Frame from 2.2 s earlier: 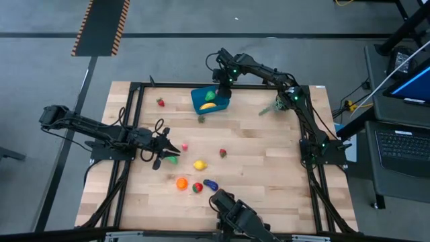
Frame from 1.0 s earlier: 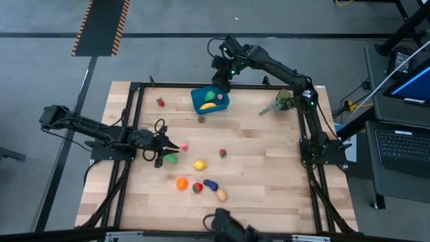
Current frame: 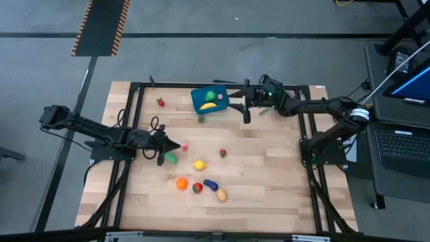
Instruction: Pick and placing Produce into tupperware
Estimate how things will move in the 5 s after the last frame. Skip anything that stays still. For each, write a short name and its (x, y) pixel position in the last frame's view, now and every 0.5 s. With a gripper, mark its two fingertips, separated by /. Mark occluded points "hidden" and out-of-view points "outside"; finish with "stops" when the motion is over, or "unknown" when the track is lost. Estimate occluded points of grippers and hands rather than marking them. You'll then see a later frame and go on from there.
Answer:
robot's left gripper: (181, 146)/(181, 146) (182, 144)/(182, 145) (182, 144)/(182, 146) (180, 133)/(182, 139) (180, 129)/(183, 139) (176, 132)/(177, 144) (171, 140)/(171, 152) (171, 151)/(170, 163) (170, 152)/(169, 164) (171, 149)/(170, 160) (170, 155)/(170, 165)
robot's right gripper: (227, 104)/(227, 96) (230, 108)/(230, 101) (230, 108)/(230, 101) (230, 108)/(230, 101) (230, 108)/(230, 101) (230, 110)/(230, 102) (230, 111)/(230, 104) (229, 115)/(229, 108) (230, 119)/(230, 112) stops

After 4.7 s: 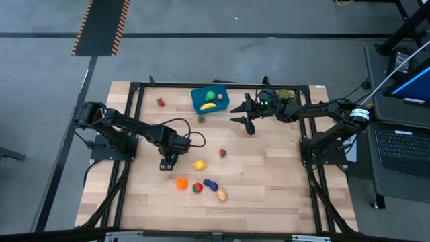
green toy cucumber: (170, 158) (169, 158) (168, 159) (168, 159) (172, 152) (174, 138) (170, 128) (171, 130) (172, 132) (177, 127) (190, 119)
robot's left gripper: (171, 151)/(170, 162) (170, 156)/(170, 166) (170, 158)/(170, 163) (169, 158)/(169, 162) (171, 153)/(172, 158) (175, 136)/(176, 141) (171, 126)/(172, 131) (175, 129)/(176, 134) (177, 134)/(177, 140) (181, 124)/(182, 129) (193, 116)/(195, 121)

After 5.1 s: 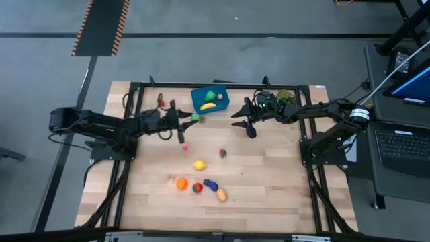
green toy cucumber: (194, 118) (199, 107) (204, 98) (206, 94) (207, 92) (207, 92) (204, 96) (202, 99) stops
robot's left gripper: (197, 114)/(198, 119) (201, 101)/(204, 105) (203, 95)/(206, 99) (204, 89)/(207, 93) (203, 88)/(205, 93) (203, 89)/(205, 93) (204, 93)/(206, 97) (205, 96)/(206, 100) (205, 97)/(206, 101) stops

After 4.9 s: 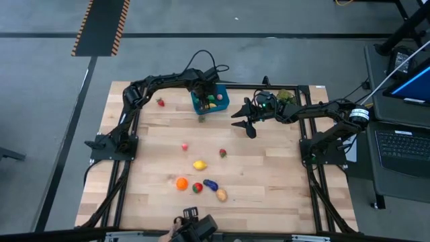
robot's left gripper: (203, 96)/(205, 104) (208, 92)/(210, 100) (200, 93)/(201, 102) (185, 113)/(185, 122) (181, 125)/(181, 133) (181, 116)/(184, 123) (191, 117)/(195, 124) (199, 117)/(204, 123) (200, 117)/(206, 121) stops

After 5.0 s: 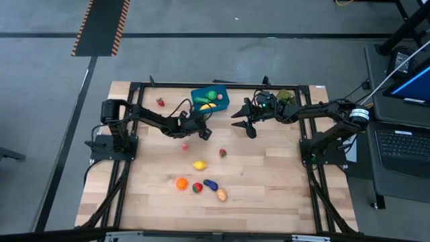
robot's left gripper: (201, 120)/(206, 123) (204, 120)/(206, 121) (202, 124)/(202, 124) (206, 130)/(208, 131) (205, 126)/(210, 131) (204, 125)/(210, 133) (209, 125)/(212, 135) (208, 119)/(210, 128) (209, 116)/(210, 124) (208, 114)/(209, 121) (208, 113)/(209, 120)

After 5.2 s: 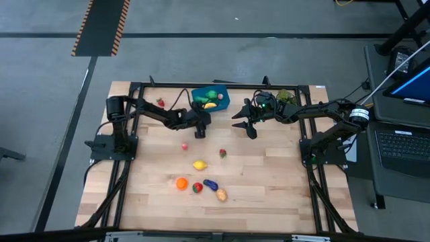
red strawberry with dark leaves: hidden hidden hidden hidden hidden hidden hidden (189, 105) (193, 101) (201, 95) (209, 91)
robot's left gripper: (208, 115)/(208, 121) (207, 114)/(208, 119) (206, 115)/(207, 118) (206, 116)/(206, 116) (212, 116)/(212, 116) (205, 107)/(205, 107) (197, 102)/(197, 102) (193, 100)/(193, 100) (196, 95)/(196, 95) (208, 89)/(208, 89) (216, 86)/(216, 86)

